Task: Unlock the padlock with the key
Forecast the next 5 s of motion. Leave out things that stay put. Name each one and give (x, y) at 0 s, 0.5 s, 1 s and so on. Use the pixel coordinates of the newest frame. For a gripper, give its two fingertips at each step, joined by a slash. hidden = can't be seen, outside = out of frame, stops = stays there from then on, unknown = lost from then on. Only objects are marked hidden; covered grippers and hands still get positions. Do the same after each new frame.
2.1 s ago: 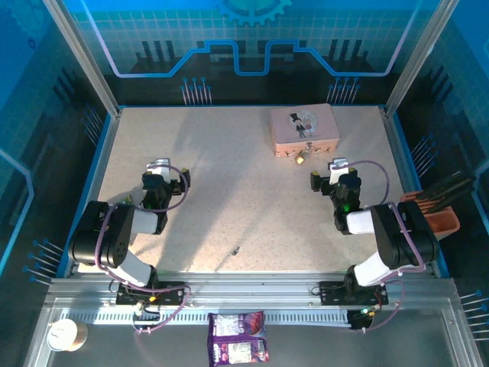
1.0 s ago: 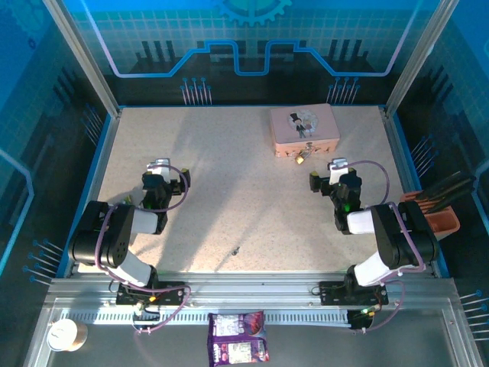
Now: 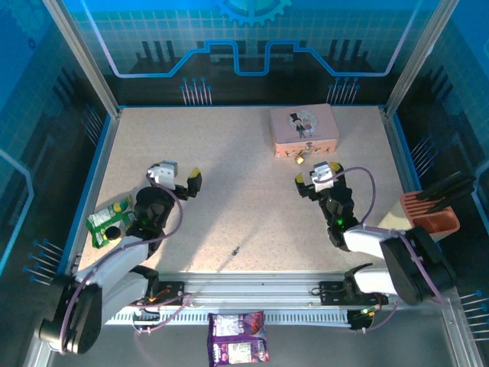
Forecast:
robot's left gripper: (167, 163)/(195, 168) (161, 177)/(184, 168) (197, 202)/(221, 201) (186, 207)/(211, 208) (172, 210)/(197, 209) (170, 213)/(196, 212) (170, 213)/(196, 212) (170, 213)/(196, 212) (174, 213)/(199, 213) stops
robot's right gripper: (302, 174)/(330, 164) (302, 157)/(330, 152) (289, 191)/(315, 190) (255, 234)/(277, 232) (236, 245)/(249, 246) (232, 254)/(241, 255) (233, 254)/(239, 255) (236, 253)/(237, 253) (237, 244)/(238, 244) (232, 241)/(240, 240) (233, 245)/(242, 242)

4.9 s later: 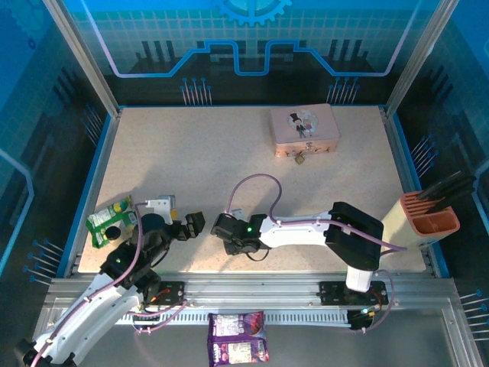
small metal key: hidden hidden hidden hidden (250, 223) (249, 216) (248, 218) (247, 218) (247, 216) (251, 211) (255, 209)
robot's left gripper: (176, 212)/(201, 212) (176, 212)/(201, 212) (176, 212)/(200, 212) (181, 212)/(204, 212) (211, 218)/(226, 217) (238, 213)/(250, 214) (242, 208)/(249, 209) (244, 208)/(248, 209) (246, 206)/(246, 206) (249, 202)/(249, 202) (258, 198)/(258, 198)
robot's right gripper: (231, 244)/(241, 242) (237, 246)/(245, 245) (240, 243)/(241, 243) (247, 244)/(248, 244) (253, 226)/(254, 226) (251, 217)/(252, 217) (251, 217)/(251, 217) (250, 218)/(250, 219) (251, 218)/(251, 218) (257, 211)/(263, 212) (260, 209)/(262, 208)

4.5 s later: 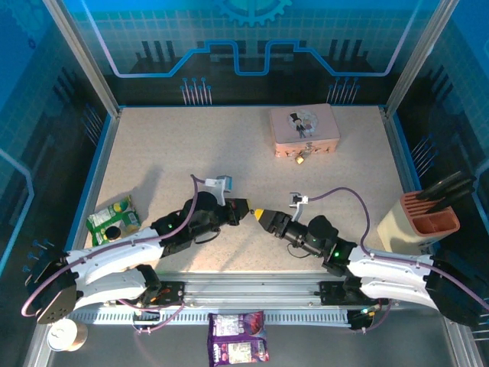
small metal key: (251, 211) (255, 209) (259, 208) (269, 205) (303, 206) (329, 216) (337, 225) (347, 230) (348, 230) (346, 230) (343, 229)
robot's left gripper: (249, 202)/(249, 202) (258, 198)/(258, 198) (259, 196)/(259, 196) (250, 189)/(258, 188) (259, 162)/(274, 159) (279, 161)/(298, 159) (286, 163)/(307, 163) (299, 164)/(320, 166) (298, 158)/(318, 163) (291, 152)/(308, 156) (290, 152)/(305, 152)
robot's right gripper: (257, 211)/(263, 212) (260, 209)/(262, 208) (260, 209)/(260, 209) (270, 208)/(271, 208) (308, 210)/(309, 210) (334, 221)/(335, 221) (340, 228)/(340, 228) (349, 234)/(350, 235) (351, 234)/(351, 234) (346, 233)/(346, 233) (343, 233)/(343, 233)

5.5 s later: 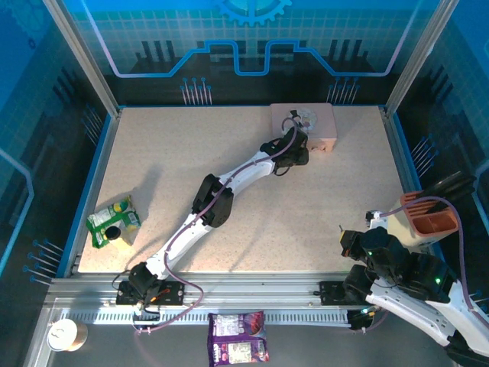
small metal key: (341, 229) (332, 230) (313, 228) (293, 226) (286, 227) (285, 229) (283, 228) (282, 223) (281, 218) (275, 217) (269, 216)
pink tin box: (303, 128) (287, 130) (250, 141) (225, 160) (225, 169) (225, 170) (225, 170) (227, 170) (229, 171) stops
robot's left gripper: (294, 157)/(302, 156) (287, 160)/(290, 160) (251, 173)/(254, 172) (233, 197)/(237, 196) (234, 209)/(242, 207) (234, 202)/(246, 199) (239, 200)/(245, 198) (244, 199)/(246, 198) (249, 200)/(250, 199) (252, 202)/(252, 201) (253, 202)/(253, 201)
robot's right gripper: (343, 233)/(344, 233) (335, 234)/(335, 234) (316, 233)/(317, 233) (293, 229)/(294, 229) (289, 231)/(289, 231) (288, 232)/(289, 233) (286, 233)/(286, 233) (284, 228)/(284, 228) (283, 221)/(284, 222) (277, 220)/(278, 220) (271, 219)/(271, 220)

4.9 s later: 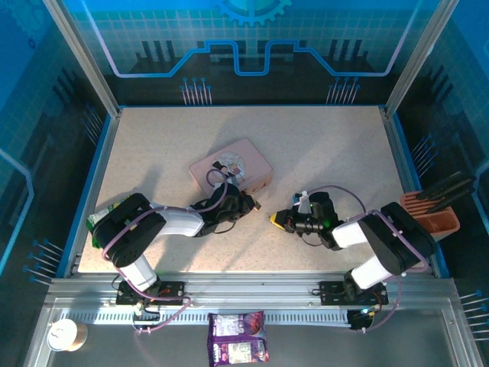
robot's right gripper: (272, 219)/(272, 219) (266, 216)/(266, 217) (266, 215)/(266, 215) (269, 213)/(269, 213) (266, 215)/(266, 215) (266, 214)/(266, 215) (265, 215)/(265, 215) (264, 214)/(264, 214) (264, 214)/(264, 214) (266, 217)/(266, 217) (268, 217)/(268, 217)

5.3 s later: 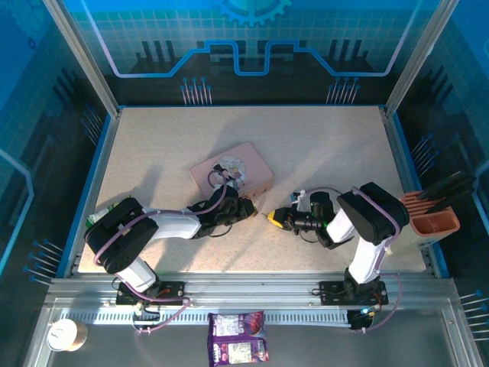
small metal key: (266, 216) (271, 213) (276, 214) (278, 218) (277, 222) (273, 222) (268, 222) (268, 212) (266, 207) (263, 202) (263, 202)
brass padlock: (254, 211) hidden hidden hidden hidden hidden hidden hidden (254, 201) (254, 196) (254, 196)
pink tin box: (231, 177) (231, 177) (231, 177) (231, 177) (231, 177) (231, 177) (231, 176) (231, 175) (230, 170) stops
robot's left gripper: (248, 208)/(252, 206) (244, 209)/(258, 206) (244, 207)/(261, 204) (244, 209)/(258, 206) (247, 207)/(255, 206) (246, 208)/(252, 206) (250, 206)/(253, 205) (251, 204)/(253, 204) (251, 195)/(252, 195) (251, 191)/(252, 190) (251, 191)/(251, 190)
robot's right gripper: (269, 217)/(269, 217) (273, 211)/(273, 211) (281, 214)/(281, 214) (283, 219)/(284, 220) (281, 224)/(281, 224) (277, 223)/(277, 223) (272, 223)/(273, 223) (272, 213)/(272, 213) (269, 209)/(269, 210) (267, 203)/(267, 203) (265, 202)/(266, 202)

